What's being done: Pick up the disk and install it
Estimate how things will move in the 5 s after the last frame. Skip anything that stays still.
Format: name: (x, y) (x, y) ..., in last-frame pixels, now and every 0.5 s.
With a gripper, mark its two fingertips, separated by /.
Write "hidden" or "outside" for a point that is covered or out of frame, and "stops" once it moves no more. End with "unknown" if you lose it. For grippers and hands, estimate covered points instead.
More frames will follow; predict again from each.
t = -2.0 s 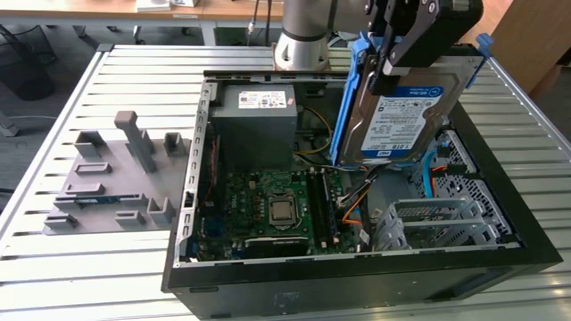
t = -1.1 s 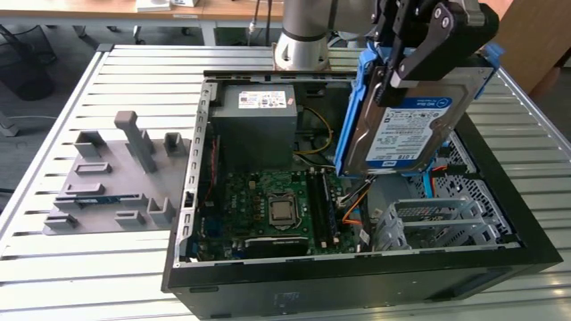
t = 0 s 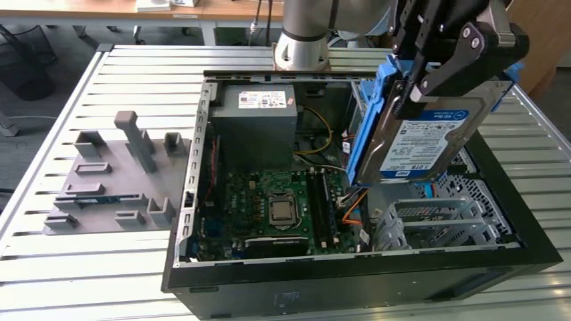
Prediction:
hard disk in blue caddy: (424, 129) (429, 133) (435, 137) (440, 141) (445, 145) (450, 148) (454, 150) (459, 153) (461, 156) (466, 159) (472, 162)
gripper: (394, 95)/(403, 115) (399, 101)/(408, 121) (412, 104)/(423, 124) (417, 105)/(428, 126) (419, 113)/(430, 134) (422, 117)/(433, 138) (433, 118)/(445, 139) (436, 118)/(448, 139) (436, 121)/(448, 142) (444, 124)/(456, 145) (449, 127)/(462, 148)

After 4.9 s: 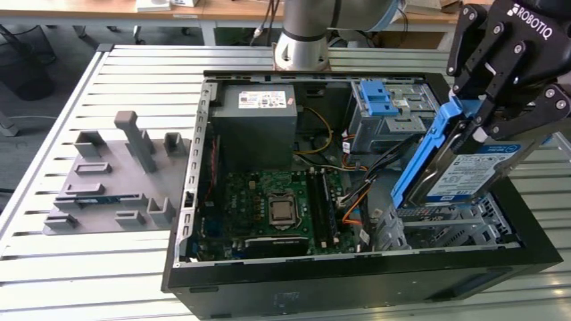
hard disk in blue caddy: (471, 161) (473, 164) (475, 167) (475, 168) (475, 170) (474, 171) (473, 173) (472, 175) (471, 177) (469, 179) (467, 181)
gripper: (449, 127)/(461, 147) (452, 130)/(465, 150) (454, 133)/(466, 153) (455, 135)/(467, 155) (455, 137)/(467, 157) (454, 138)/(466, 159) (454, 140)/(466, 161) (453, 142)/(465, 163) (453, 145)/(464, 165) (451, 147)/(463, 168) (450, 150)/(461, 170)

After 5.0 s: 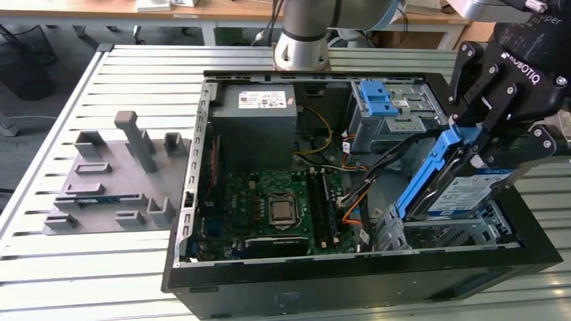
hard disk in blue caddy: (467, 181) (466, 182) (465, 184) (464, 185) (463, 187) (462, 188) stops
gripper: (450, 150)/(461, 170) (449, 151)/(460, 172) (448, 153)/(459, 173) (447, 154)/(458, 174) (445, 156)/(456, 176) (444, 158)/(455, 178) stops

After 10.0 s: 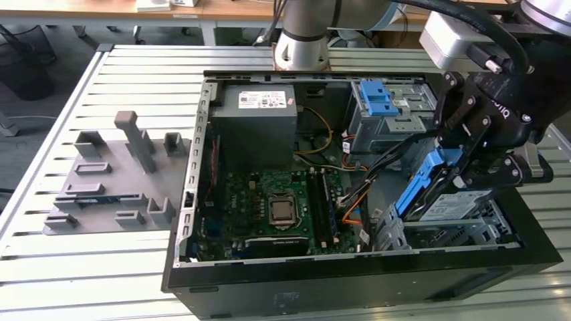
hard disk in blue caddy: (455, 195) (454, 196) (454, 196) (453, 198) (452, 199) (451, 200) (450, 201) (449, 202) stops
gripper: (437, 168)/(447, 188) (436, 169)/(446, 189) (435, 170)/(445, 190) (434, 172)/(444, 192) (433, 173)/(442, 193) (432, 175)/(441, 194) (431, 176)/(440, 196) (430, 178)/(439, 197) (429, 179)/(438, 199) stops

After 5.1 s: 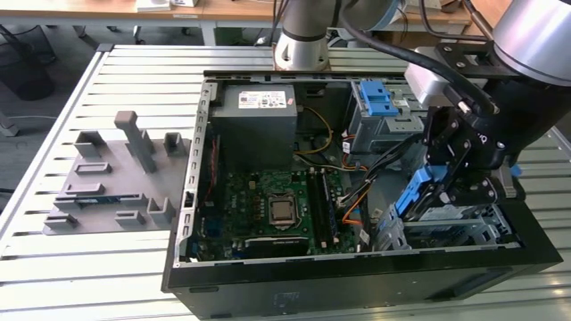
hard disk in blue caddy: (447, 206) (446, 207) (445, 209) (443, 210) (442, 212) (442, 212) (434, 226) (430, 235) stops
gripper: (427, 182)/(435, 202) (426, 184)/(434, 203) (425, 185)/(433, 204) (423, 187)/(432, 206) (422, 188)/(431, 207) (422, 189)/(430, 208) (422, 189)/(430, 208) (421, 184)/(433, 212) (422, 188)/(431, 209) (424, 195)/(428, 203) (426, 198)/(426, 199)

